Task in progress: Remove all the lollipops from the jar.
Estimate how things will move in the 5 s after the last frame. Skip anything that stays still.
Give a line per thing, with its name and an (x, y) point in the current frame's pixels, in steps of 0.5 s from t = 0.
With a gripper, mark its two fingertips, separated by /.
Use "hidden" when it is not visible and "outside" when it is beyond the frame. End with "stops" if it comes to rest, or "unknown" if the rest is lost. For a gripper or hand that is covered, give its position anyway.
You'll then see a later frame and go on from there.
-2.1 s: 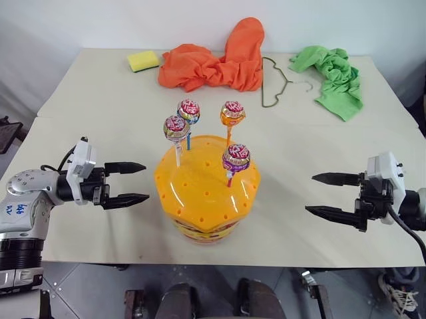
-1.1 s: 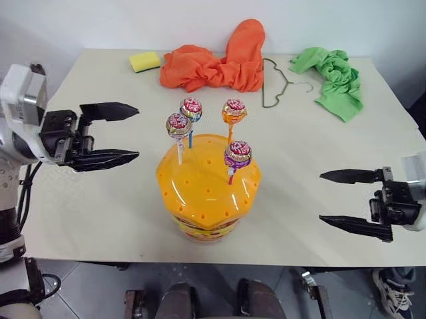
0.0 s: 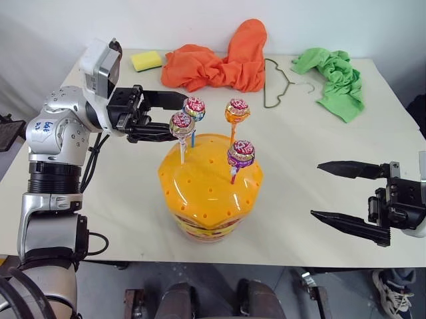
blue lollipop: (194, 117) (190, 117) (196, 110) (170, 87) (138, 72) (97, 150) (84, 161) (79, 161) stops
brown lollipop with white stick: (182, 133) (182, 133) (184, 131) (180, 119) (177, 117) (179, 118) (179, 117) (181, 117) (181, 115) (177, 97) (151, 100)
orange lollipop: (236, 118) (237, 118) (242, 116) (242, 110) (239, 112) stops
purple lollipop: (240, 159) (240, 159) (244, 154) (230, 149) (222, 151) (224, 152) (223, 151) (224, 150) (225, 149) (222, 145) (214, 146)
jar with yellow lid: (210, 186) (210, 186) (212, 185) (208, 180) (206, 181) (206, 181) (207, 181) (207, 180) (208, 180) (206, 178) (202, 178)
left gripper: (191, 100)/(186, 134) (201, 121)/(192, 150) (209, 128)/(205, 139) (179, 108)/(178, 112) (144, 90)/(143, 93) (100, 161)/(99, 165) (104, 140)/(108, 151) (138, 86)/(147, 116) (181, 104)/(173, 146) (197, 112)/(193, 125) (163, 117)/(161, 121)
right gripper: (317, 166)/(310, 212) (322, 163)/(313, 209) (323, 161)/(313, 207) (320, 155)/(312, 202) (315, 147)/(310, 198) (304, 144)/(300, 191) (302, 142)/(298, 188) (306, 140)/(301, 185) (312, 139)/(306, 185) (316, 144)/(306, 189) (316, 140)/(306, 185)

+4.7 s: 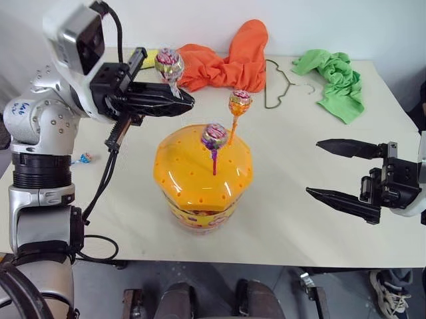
blue lollipop: (79, 161) (77, 162) (76, 162) (76, 162) (75, 162) hidden hidden hidden (66, 166) stops
brown lollipop with white stick: (172, 75) (136, 117) (129, 142) (122, 167) (117, 187) (114, 188) stops
orange lollipop: (238, 111) (236, 112) (235, 112) (233, 111) (232, 111) (230, 111) (225, 106) (245, 50) (324, 129) (344, 166) hidden
purple lollipop: (214, 143) (213, 148) (212, 147) (211, 147) (210, 146) (207, 147) (208, 142) (225, 138) (217, 139) stops
left gripper: (194, 100)/(193, 106) (142, 129)/(140, 132) (145, 122)/(142, 137) (147, 116)/(145, 143) (149, 110)/(145, 148) (146, 123)/(138, 165) (143, 131)/(136, 175) (144, 126)/(138, 170) (130, 121)/(126, 160) (131, 120)/(127, 157) (136, 118)/(131, 155)
right gripper: (316, 144)/(306, 189) (315, 138)/(307, 183) (313, 128)/(303, 173) (311, 118)/(299, 163) (296, 109)/(284, 154) (247, 109)/(242, 152) (224, 116)/(222, 138) (232, 79)/(231, 83) (319, 145)/(319, 148) (340, 179)/(339, 182) (328, 128)/(311, 149)

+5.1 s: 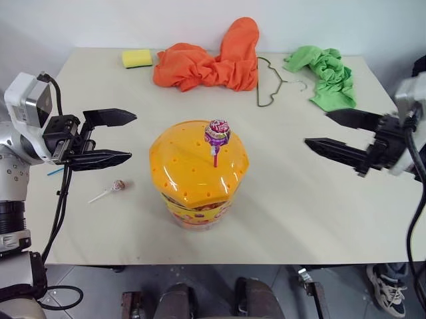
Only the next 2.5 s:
purple lollipop: (217, 139) (217, 139) (251, 82) (285, 26) (318, 112) (320, 151)
left gripper: (137, 117)/(132, 155) (138, 121)/(132, 158) (136, 120)/(131, 159) (135, 120)/(129, 160) (135, 127)/(132, 164) (128, 125)/(132, 155)
right gripper: (326, 114)/(304, 140) (226, 124)/(224, 175) (248, 79)/(246, 110) (270, 34)/(268, 45) (311, 119)/(310, 123) (324, 157)/(312, 164)

